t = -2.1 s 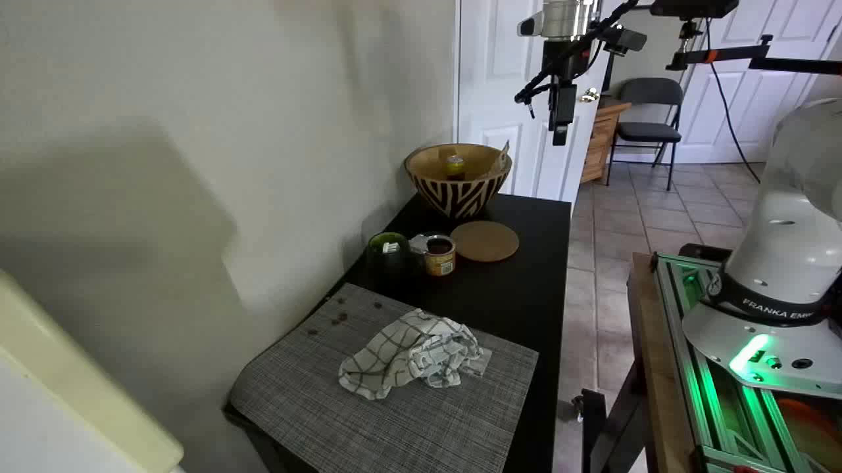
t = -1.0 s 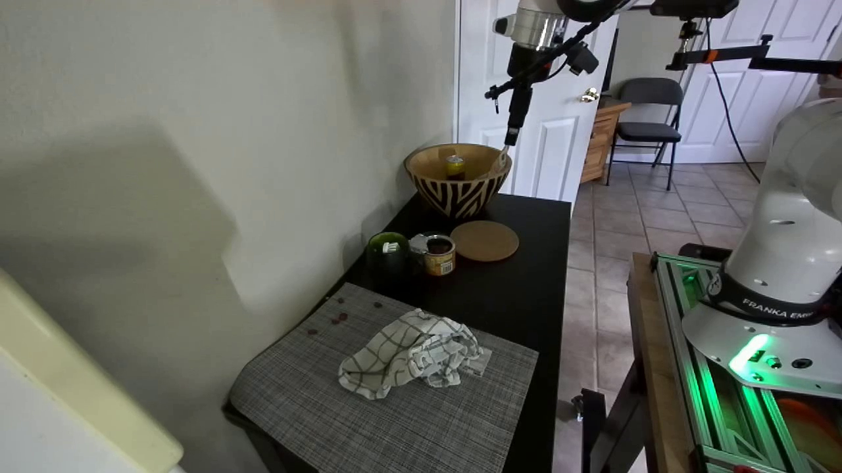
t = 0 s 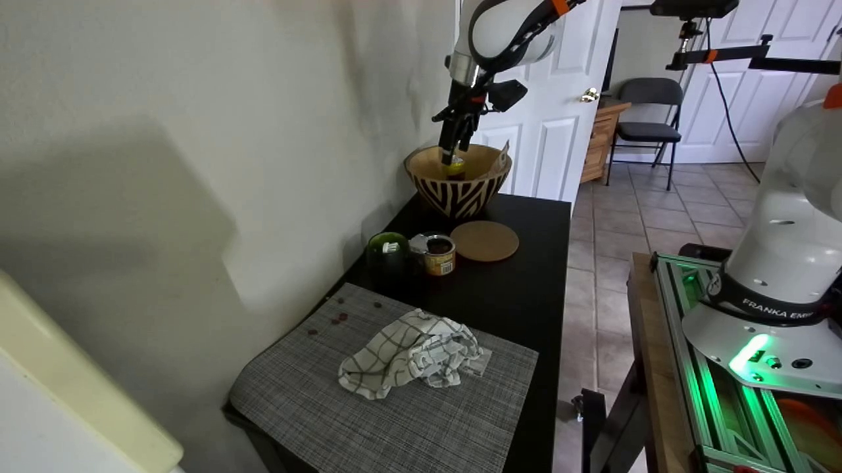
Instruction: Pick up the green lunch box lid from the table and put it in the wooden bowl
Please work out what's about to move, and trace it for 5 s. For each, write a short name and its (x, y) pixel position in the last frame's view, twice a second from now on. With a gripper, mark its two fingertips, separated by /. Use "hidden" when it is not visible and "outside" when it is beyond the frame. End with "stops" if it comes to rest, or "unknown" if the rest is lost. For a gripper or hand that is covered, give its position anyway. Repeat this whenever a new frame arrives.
gripper: (462, 151)/(447, 164) (435, 182)/(420, 198) (424, 208)/(409, 225) (415, 213)/(401, 230) (409, 216)/(395, 234) (402, 217)/(389, 238) (396, 222)/(383, 244) (395, 219)/(381, 240) (395, 222)/(381, 242) (389, 229)/(374, 249) (395, 225)/(380, 245)

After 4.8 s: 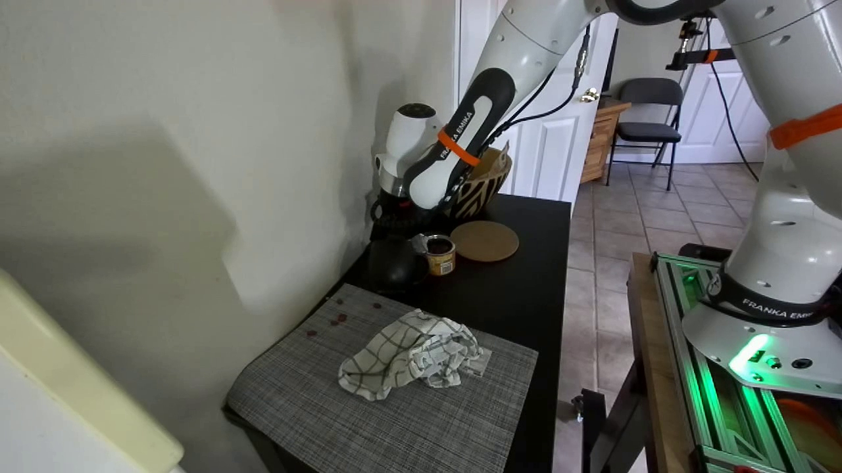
green lunch box lid: hidden hidden hidden hidden hidden hidden (395, 222) (406, 188) (418, 155) (446, 145) (467, 145)
gripper: (393, 228)/(378, 248) (398, 224)/(383, 244) (403, 232)/(387, 251) (400, 237)/(387, 255) (394, 240)/(388, 249) (394, 242)/(393, 243) (408, 231)/(407, 232) (414, 207)/(413, 208) (422, 168)/(421, 169) (456, 155)/(455, 156) (474, 156)/(473, 157)

